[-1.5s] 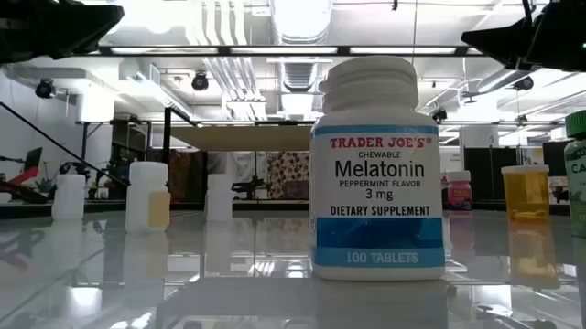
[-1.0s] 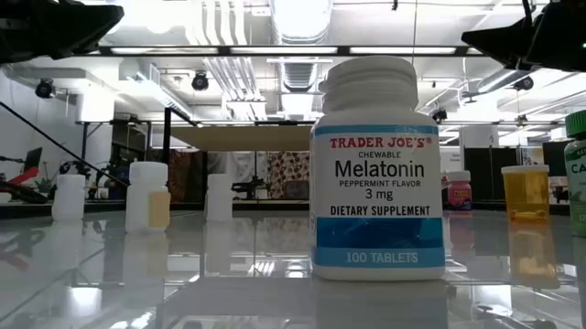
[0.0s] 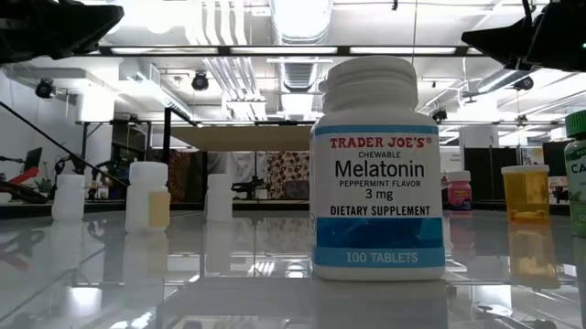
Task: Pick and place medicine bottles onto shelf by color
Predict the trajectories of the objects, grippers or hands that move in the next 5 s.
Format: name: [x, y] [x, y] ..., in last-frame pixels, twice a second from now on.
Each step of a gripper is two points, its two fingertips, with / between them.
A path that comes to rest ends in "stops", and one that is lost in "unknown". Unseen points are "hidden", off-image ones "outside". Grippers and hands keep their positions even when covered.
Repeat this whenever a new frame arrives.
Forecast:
robot's left gripper: [124, 19]/[119, 19] [124, 19]/[119, 19] [124, 19]/[119, 19] [123, 2]/outside outside outside outside outside stops
robot's right gripper: [450, 59]/[450, 59] [450, 59]/[450, 59] [450, 59]/[450, 59] [456, 44]/[456, 44] [455, 44]/[455, 44] [452, 50]/[452, 50] [452, 48]/[452, 48] [449, 38]/[449, 38] [404, 7]/[404, 7] [365, 24]/[365, 24] [351, 64]/[351, 65]

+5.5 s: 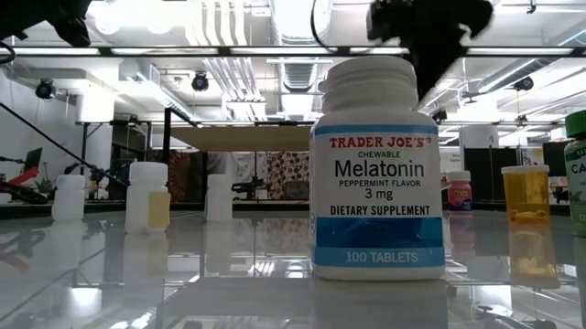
small clear bluish bottle: hidden hidden hidden hidden hidden [297, 80] [291, 94] [290, 112] stops
robot's right gripper: [413, 116]/[403, 123] [431, 167]/[417, 169] [425, 185]/[412, 186] [422, 188]/[416, 188] [388, 143]/[385, 148] [306, 75]/[307, 82] [284, 93]/[288, 95] [289, 117]/[292, 118] [287, 114]/[293, 117] [293, 62]/[298, 69] [315, 15]/[316, 27]

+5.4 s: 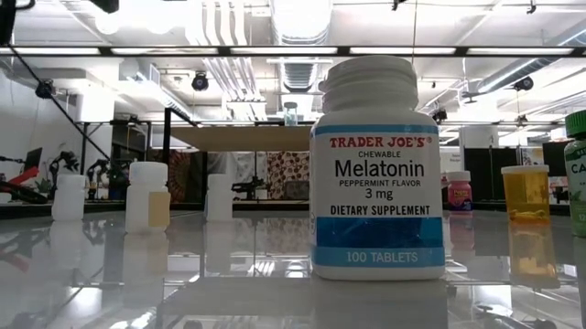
white bottle with yellow label: [147, 197] [147, 197] [147, 197] [147, 197] [147, 197] [147, 197] [156, 182] [201, 108] [233, 66] [218, 108] [225, 120]
robot's left gripper: outside outside outside [176, 115]/[173, 103] [154, 168]/[136, 167] [162, 174]/[146, 172] [154, 177]/[144, 176] [217, 58]/[215, 41] [242, 66]/[243, 62] [219, 103]/[223, 101] [224, 119]/[228, 118]
robot's right gripper: outside outside outside outside/[441, 7] outside/[441, 9] outside/[441, 12] stops

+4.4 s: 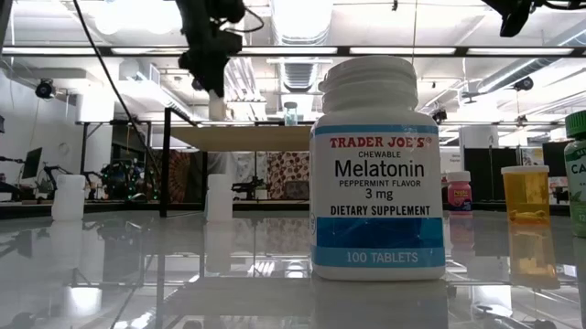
white bottle with yellow label: [217, 105] [224, 117] [225, 120] [225, 121] [225, 122] [223, 124] stops
robot's left gripper: [216, 102]/[221, 101] [224, 116]/[228, 114] [224, 121]/[229, 119] [220, 120]/[226, 117] [224, 106]/[227, 104] [225, 114]/[225, 114] [224, 109]/[224, 109] [243, 45]/[243, 45] [150, 35]/[150, 35] [55, 119]/[58, 118] [70, 143]/[92, 140]
robot's right gripper: outside/[441, 12] outside/[441, 14] outside/[441, 15] outside/[441, 15] outside/[441, 15] outside/[441, 16] outside/[441, 16] [444, 3]/[440, 21] [444, 5]/[440, 23] stops

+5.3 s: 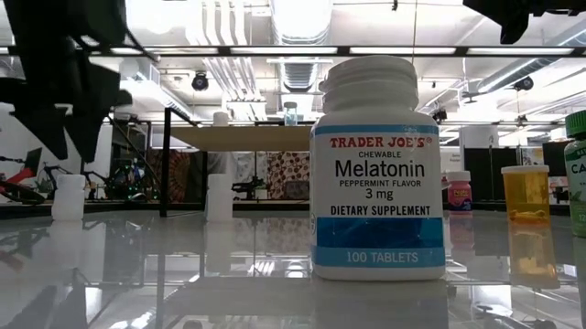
plain white bottle: [69, 197] [69, 197] [69, 197] [69, 197] [70, 196] [77, 152] [206, 68] [245, 74] [219, 106] [215, 110] [214, 114]
robot's left gripper: [65, 161]/[88, 163] [65, 170]/[86, 177] [66, 177]/[88, 185] [62, 180]/[84, 189] [66, 184]/[81, 190] [68, 156]/[79, 155] [251, 34]/[257, 18] [234, 88]/[242, 86] [218, 100]/[225, 99] [214, 108]/[221, 108] [214, 110]/[221, 110]

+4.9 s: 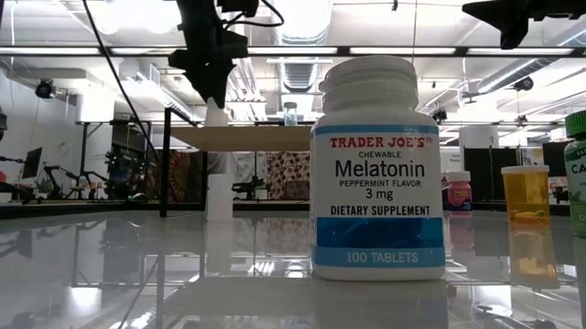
robot's left gripper: [214, 110]/[221, 110] [209, 110]/[217, 110] [208, 110]/[218, 110] [206, 92]/[218, 90] [262, 14]/outside outside outside outside outside outside outside
robot's right gripper: [445, 15]/[441, 32] [445, 17]/[441, 34] [445, 17]/[441, 34] [446, 13]/[441, 31] [423, 22]/[418, 39] [419, 21]/[407, 42] [454, 54]/[441, 80] [536, 134]/[541, 144] [519, 163]/[524, 165] [502, 149]/[515, 154] [520, 178]/[545, 178]

